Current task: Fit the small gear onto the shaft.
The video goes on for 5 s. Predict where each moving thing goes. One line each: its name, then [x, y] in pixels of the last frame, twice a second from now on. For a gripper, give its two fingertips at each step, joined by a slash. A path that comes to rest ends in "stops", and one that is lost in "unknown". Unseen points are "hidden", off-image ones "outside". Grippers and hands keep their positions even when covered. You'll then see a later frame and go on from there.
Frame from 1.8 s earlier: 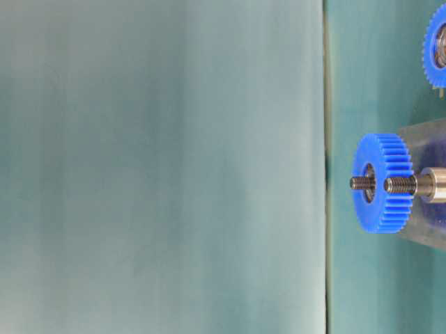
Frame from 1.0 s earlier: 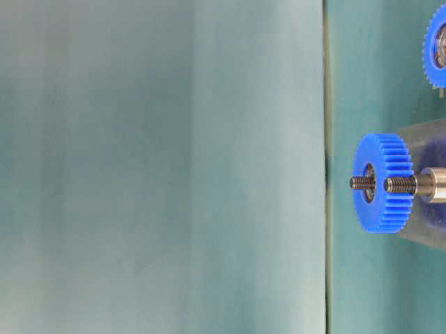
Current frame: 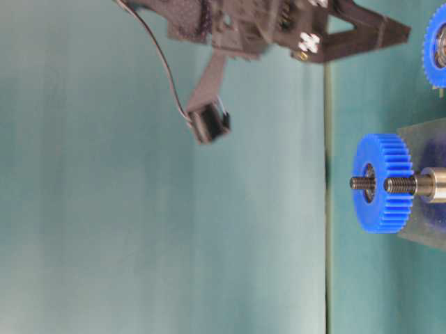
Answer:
small blue gear: [443, 46] [443, 46] [443, 46] [412, 64] [355, 110] [370, 178] [389, 186] [395, 185] [402, 185] [406, 184] [406, 184]
robot's right gripper: [403, 40]/[376, 34] [442, 52]/[408, 45] outside/[421, 47] [429, 55]/[414, 52] [339, 117]/[332, 109] [351, 186]/[343, 173] [369, 190]/[359, 178] [370, 191]/[360, 180] [366, 203]/[350, 183] [340, 204]/[340, 204] [362, 189]/[362, 189]

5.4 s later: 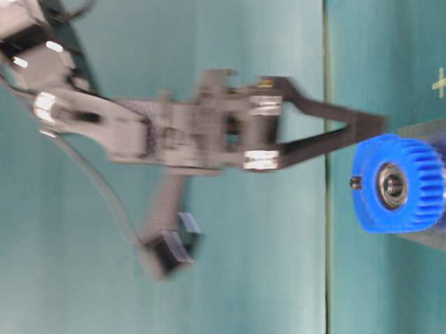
robot's right gripper: [376, 130]/[376, 130] [353, 206]/[353, 206] [372, 167]/[372, 167] [297, 160]/[297, 160] [342, 197]/[342, 197] [370, 151]/[370, 151] [315, 174]/[315, 174] [364, 215]/[364, 215] [385, 127]/[385, 127] [357, 118]/[357, 118] [292, 95]/[292, 95]

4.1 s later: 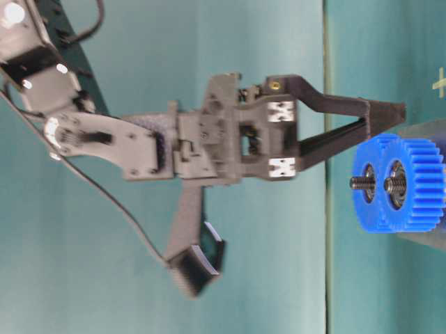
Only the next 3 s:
robot's right gripper: [388, 118]/[388, 118] [331, 126]/[331, 126] [291, 91]/[291, 91] [273, 81]/[273, 81] [303, 68]/[303, 68] [315, 65]/[315, 65] [320, 70]/[320, 70]

